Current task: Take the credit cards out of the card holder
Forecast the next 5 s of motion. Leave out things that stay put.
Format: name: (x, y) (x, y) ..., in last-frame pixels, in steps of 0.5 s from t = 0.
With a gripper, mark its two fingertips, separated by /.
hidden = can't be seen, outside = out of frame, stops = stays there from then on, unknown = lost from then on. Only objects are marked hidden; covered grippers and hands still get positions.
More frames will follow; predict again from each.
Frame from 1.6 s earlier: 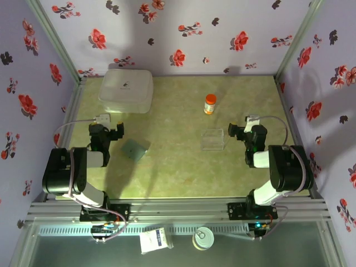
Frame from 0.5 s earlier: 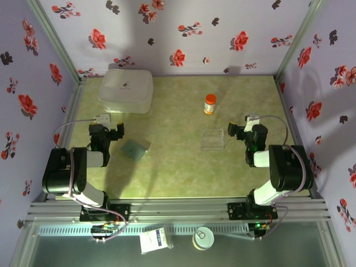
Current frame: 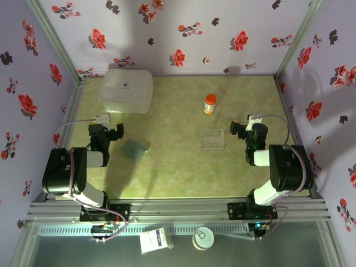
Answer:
clear plastic tray: (212, 140) (212, 140) (212, 140) (212, 140) (212, 140) (212, 137) (211, 135) (190, 125) (180, 122) stops
robot's left gripper: (98, 123)/(118, 121) (91, 122)/(111, 118) (92, 120)/(112, 114) (101, 131)/(121, 127) (101, 134)/(121, 131) stops
robot's right gripper: (235, 121)/(254, 123) (237, 115)/(256, 117) (233, 118)/(248, 120) (226, 133)/(233, 134) (221, 137)/(225, 138) (220, 139)/(222, 140) (217, 135)/(218, 135) (193, 124)/(193, 124) (187, 121)/(187, 121) stops

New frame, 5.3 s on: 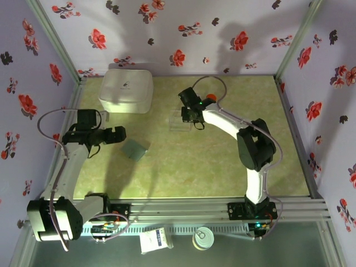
green card holder: (134, 150) (134, 150) (134, 150) (133, 152) (134, 152) (137, 153) (139, 154) (142, 156) (143, 156) (149, 153) (161, 149)
robot's left gripper: (103, 136)/(122, 133) (132, 132)/(149, 131) (139, 136)/(156, 134) (129, 144)/(146, 141) (126, 149)/(144, 147) (129, 143)/(146, 142) (126, 149)/(144, 147) (133, 156)/(151, 155) (134, 154)/(152, 154) (136, 156)/(151, 155) (155, 147)/(169, 147)
robot's right gripper: (186, 116)/(190, 117) (189, 121)/(195, 121) (194, 126)/(200, 127) (193, 126)/(201, 127) (193, 126)/(201, 127) (193, 127)/(201, 127) (193, 126)/(203, 126) stops

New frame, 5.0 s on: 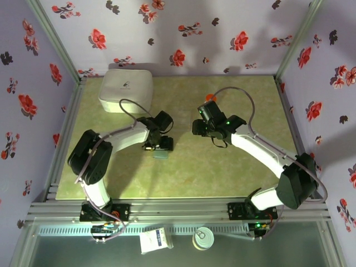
green card holder: (161, 149) (171, 151) (174, 152) stops
robot's left gripper: (154, 147)/(168, 147) (164, 151)/(179, 151) (165, 154)/(182, 153) (162, 150)/(177, 149) (150, 149)/(160, 145) (152, 150)/(159, 146) (154, 150)/(160, 146) (162, 150)/(164, 149) (169, 152)/(169, 152) stops
robot's right gripper: (195, 127)/(205, 128) (197, 131)/(208, 131) (197, 133)/(208, 133) (191, 137)/(201, 138) (178, 146)/(184, 145) (172, 150)/(178, 150) (171, 153)/(177, 152) (174, 152)/(174, 152) (174, 152)/(174, 152) (179, 150)/(179, 150) (188, 149)/(188, 149)

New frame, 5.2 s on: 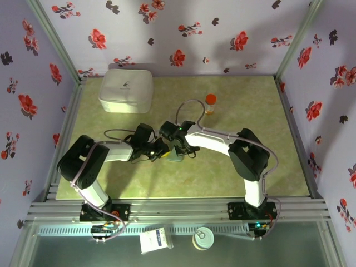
robot's left gripper: (169, 151)/(169, 151) (169, 152)/(172, 150) (168, 152)/(172, 149) (168, 151)/(171, 148) (164, 149)/(168, 146) (154, 146)/(158, 143) (151, 146)/(154, 143) (153, 149)/(154, 148) (161, 153)/(161, 153) (161, 153)/(161, 153) (158, 153)/(158, 153)
robot's right gripper: (188, 149)/(188, 149) (183, 149)/(187, 149) (182, 150)/(185, 150) (181, 151)/(183, 151) (182, 151)/(183, 151) (180, 143)/(181, 143) (176, 141)/(177, 141) (173, 140)/(173, 140) (189, 145)/(190, 145) (192, 149)/(193, 149) (187, 150)/(188, 150)

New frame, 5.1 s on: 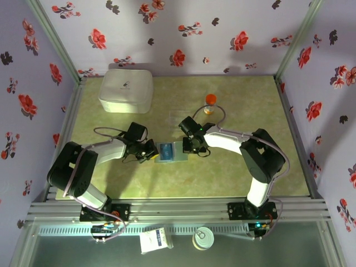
robot's left gripper: (157, 153)/(157, 153) (156, 154)/(156, 154) (156, 154)/(156, 154) (156, 154)/(156, 154) (156, 155)/(156, 155) (155, 157)/(155, 157) (155, 157)/(155, 157) (155, 157)/(155, 157) (155, 157)/(155, 157) (155, 155)/(156, 155) (159, 146)/(160, 146)
robot's right gripper: (187, 150)/(188, 150) (191, 150)/(191, 150) (193, 151)/(195, 151) (198, 152)/(205, 152) (195, 149)/(203, 149) (176, 142)/(186, 142) (174, 151)/(190, 150) (177, 153)/(194, 153) (177, 153)/(194, 153) (177, 151)/(193, 151) (172, 142)/(185, 143)

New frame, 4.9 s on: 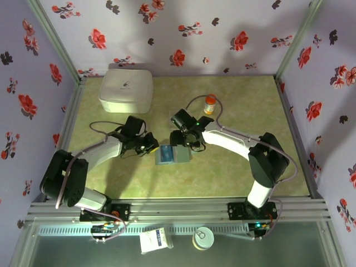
robot's left gripper: (158, 146)/(158, 146) (161, 149)/(162, 148) (161, 151)/(162, 150) (160, 153)/(160, 153) (160, 154)/(160, 154) (160, 154)/(160, 154) (157, 154)/(157, 154) (155, 154)/(155, 154) (155, 154)/(155, 154) (159, 150)/(159, 150) (161, 152)/(161, 152)
robot's right gripper: (173, 141)/(188, 142) (173, 152)/(185, 153) (172, 149)/(184, 151) (164, 148)/(170, 149) (163, 151)/(169, 152) (164, 151)/(171, 152) (172, 151)/(179, 153) (172, 152)/(179, 154) (169, 149)/(175, 150) (166, 147)/(171, 148) (165, 149)/(169, 151)

